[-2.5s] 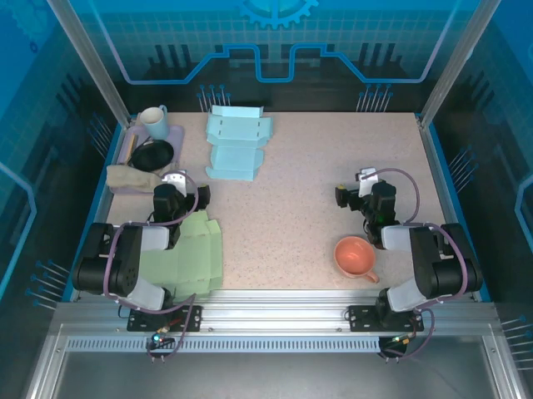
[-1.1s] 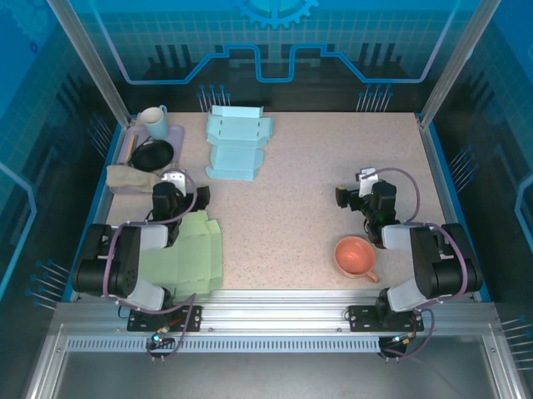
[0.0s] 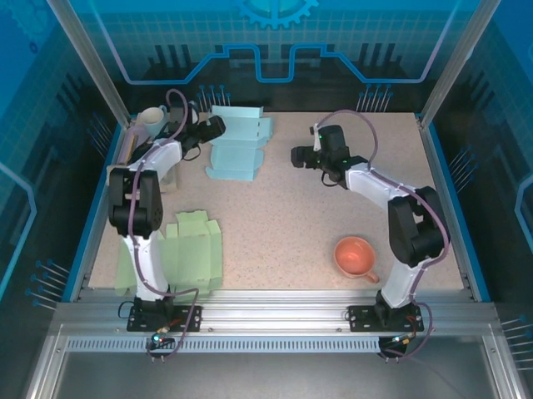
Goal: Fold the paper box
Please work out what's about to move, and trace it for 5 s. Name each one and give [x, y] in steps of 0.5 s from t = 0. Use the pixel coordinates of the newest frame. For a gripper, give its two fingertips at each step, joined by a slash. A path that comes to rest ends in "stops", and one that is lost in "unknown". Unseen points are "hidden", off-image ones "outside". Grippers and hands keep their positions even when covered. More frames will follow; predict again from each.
light blue paper box: [238, 142] [239, 142] [243, 140] [281, 183] [274, 203] [278, 204] [282, 204] [286, 205] [284, 226] stops
robot's left gripper: [199, 135]/[220, 126] [209, 151]/[225, 145] [220, 155]/[220, 155] [253, 191]/[254, 191] [232, 214]/[244, 211] [229, 178]/[244, 175] [245, 177]/[245, 177] [247, 173]/[247, 173] [244, 190]/[244, 191] stops
robot's right gripper: [297, 153]/[319, 151] [286, 157]/[307, 154] [283, 160]/[302, 157] [295, 171]/[317, 167] [311, 200]/[332, 197] [301, 196]/[320, 191] [295, 192]/[314, 186] [287, 152]/[300, 134] [307, 183]/[309, 169] [304, 193]/[305, 183] [305, 194]/[305, 185]

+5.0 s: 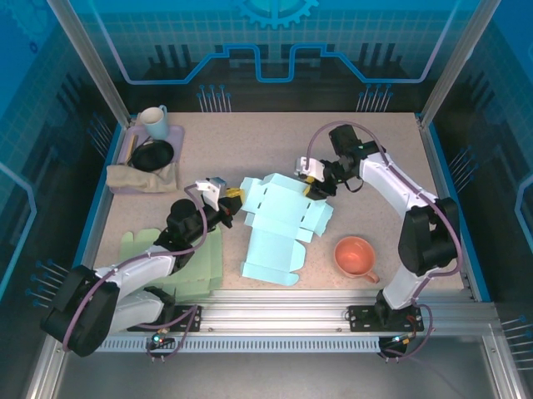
light blue paper box: [282, 224] [282, 225] [283, 220] [285, 216] [287, 215] [287, 213] [288, 209] stops
robot's left gripper: [243, 191]/[243, 191] [242, 191]/[242, 191] [240, 189]/[242, 190] [214, 168]/[226, 167] [254, 162]/[266, 160] [264, 161]/[273, 158] [268, 171]/[277, 168] [276, 176]/[284, 174] [260, 177]/[271, 176] [274, 196]/[289, 201] [253, 183]/[271, 187]
robot's right gripper: [305, 194]/[305, 185] [305, 196]/[305, 190] [305, 191]/[305, 190] [310, 181]/[310, 181] [309, 184]/[309, 184] [307, 183]/[307, 183] [308, 182]/[308, 182] [310, 182]/[310, 181] stops

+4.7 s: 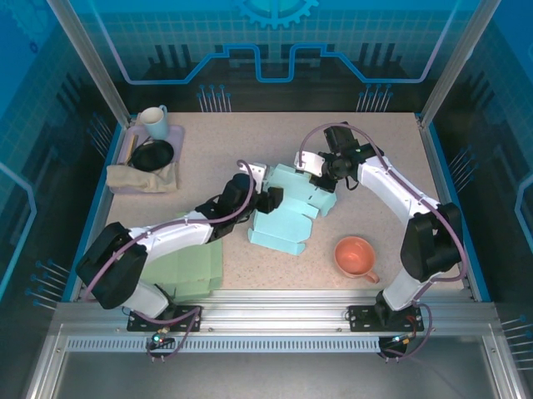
light blue paper box: [290, 208] [289, 204] [290, 204] [291, 204] [294, 200] [302, 209] [305, 210] [305, 207] [305, 204] stops
robot's left gripper: [263, 185]/[279, 189] [252, 183]/[271, 186] [255, 189]/[272, 190] [269, 191]/[285, 192] [243, 185]/[259, 186] [233, 189]/[245, 190] [248, 195]/[259, 198] [252, 198]/[262, 201] [252, 200]/[262, 204] [248, 195]/[259, 199] [243, 196]/[254, 199]

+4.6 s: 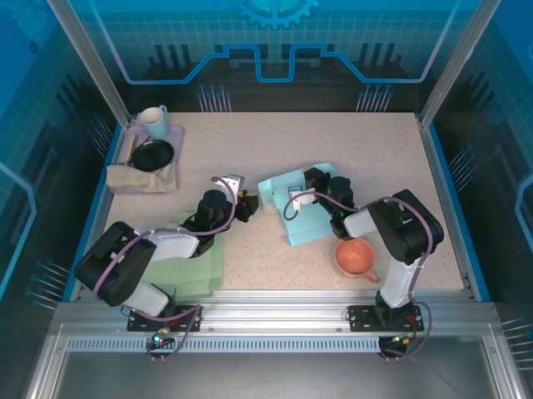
robot's left gripper: [246, 192]/[256, 195] [245, 198]/[255, 201] [250, 195]/[261, 199] [254, 193]/[266, 198] [258, 194]/[269, 199] [261, 193]/[272, 198] [267, 192]/[278, 196] [269, 193]/[281, 197] [271, 191]/[281, 194] [271, 191]/[282, 194] [271, 187]/[277, 187]

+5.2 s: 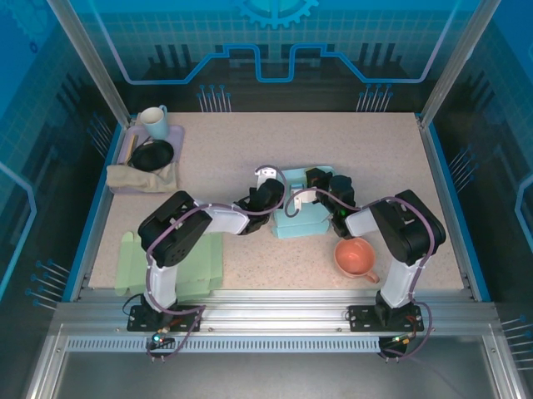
light blue paper box: [301, 201] [294, 202] [289, 199] [286, 207] [284, 212] [284, 213] [285, 211] [285, 210] stops
robot's left gripper: [267, 185]/[272, 185] [261, 185]/[263, 185] [256, 183]/[258, 183] [259, 186]/[260, 186] stops
robot's right gripper: [307, 171]/[307, 171] [300, 173]/[300, 173] [302, 174]/[303, 170] [301, 169]/[306, 159] [307, 188]/[316, 185] [308, 198]/[318, 197] [303, 195]/[314, 195] [301, 192]/[312, 192] [299, 189]/[310, 191] [301, 190]/[312, 192] [291, 188]/[301, 189]

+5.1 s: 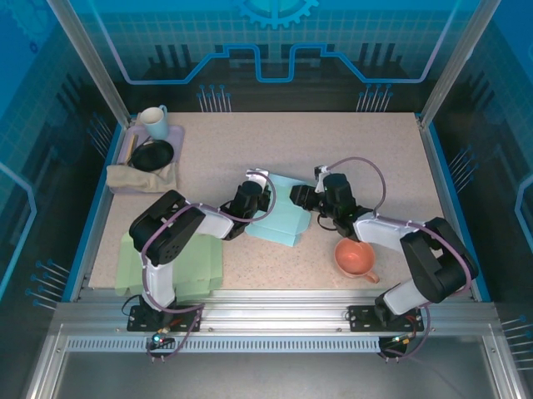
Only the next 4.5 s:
robot's right gripper: [292, 190]/[300, 192] [297, 194]/[307, 195] [298, 207]/[309, 206] [313, 199]/[323, 200] [306, 198]/[316, 199] [296, 197]/[306, 197] [294, 195]/[303, 196] [303, 197]/[313, 197] [334, 192]/[347, 192] [329, 205]/[341, 205]

